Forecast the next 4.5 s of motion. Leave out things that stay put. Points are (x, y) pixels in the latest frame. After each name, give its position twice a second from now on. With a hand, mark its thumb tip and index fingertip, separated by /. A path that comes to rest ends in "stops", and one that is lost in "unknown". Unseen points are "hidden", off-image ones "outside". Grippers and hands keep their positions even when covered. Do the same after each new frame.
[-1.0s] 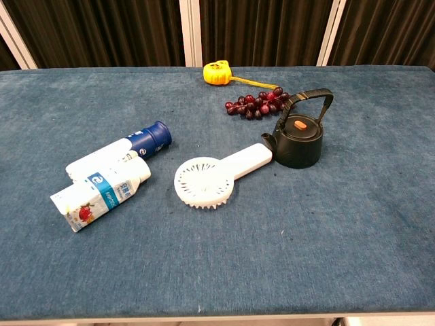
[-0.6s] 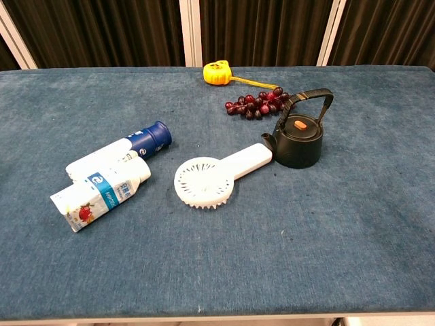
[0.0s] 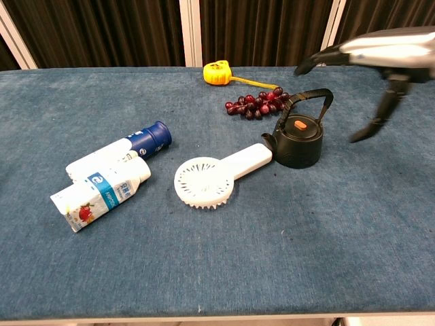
black teapot with arched handle: (299, 134) (299, 134) (299, 134) (302, 137) (304, 140) (306, 144) (311, 144) (317, 134) (325, 123) (330, 124)
five-fingered robot hand: (351, 140)/(296, 73) (327, 144)/(293, 107) (325, 147)/(313, 128) (324, 154)/(316, 131) (327, 163)/(326, 137) (330, 169)/(339, 136) (319, 158)/(340, 120) (306, 133)/(343, 99) (309, 110)/(355, 84) (313, 99)/(360, 84)

